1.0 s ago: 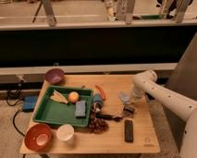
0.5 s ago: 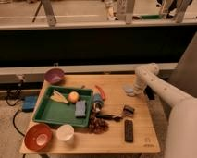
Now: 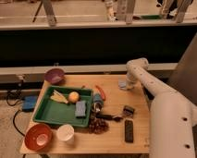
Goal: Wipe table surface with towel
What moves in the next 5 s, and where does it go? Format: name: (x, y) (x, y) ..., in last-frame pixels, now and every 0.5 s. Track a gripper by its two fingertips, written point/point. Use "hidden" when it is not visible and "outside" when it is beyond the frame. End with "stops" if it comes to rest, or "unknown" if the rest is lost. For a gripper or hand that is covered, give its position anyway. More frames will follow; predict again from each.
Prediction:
small blue-gray towel: (123, 85) (119, 90) (121, 98) (127, 95) (126, 89) (116, 90) (114, 96) (124, 96) (135, 94) (127, 92) (118, 92)
robot's right gripper: (126, 89)/(126, 87) (120, 93)/(120, 91) (124, 104)/(124, 101) (132, 101)/(132, 99) (130, 93)/(130, 90) (120, 93)/(119, 90) (117, 99)/(116, 97) (129, 103)/(129, 100) (139, 99)/(139, 96) (131, 92)/(131, 90) (118, 92)/(118, 90)

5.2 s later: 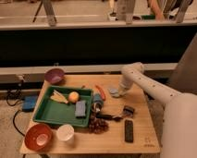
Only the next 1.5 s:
small blue-gray towel: (114, 92) (122, 95) (131, 97) (127, 88)
robot's right gripper: (117, 95)/(117, 93) (124, 105)/(123, 103) (135, 101)/(135, 99) (130, 93)/(130, 90)

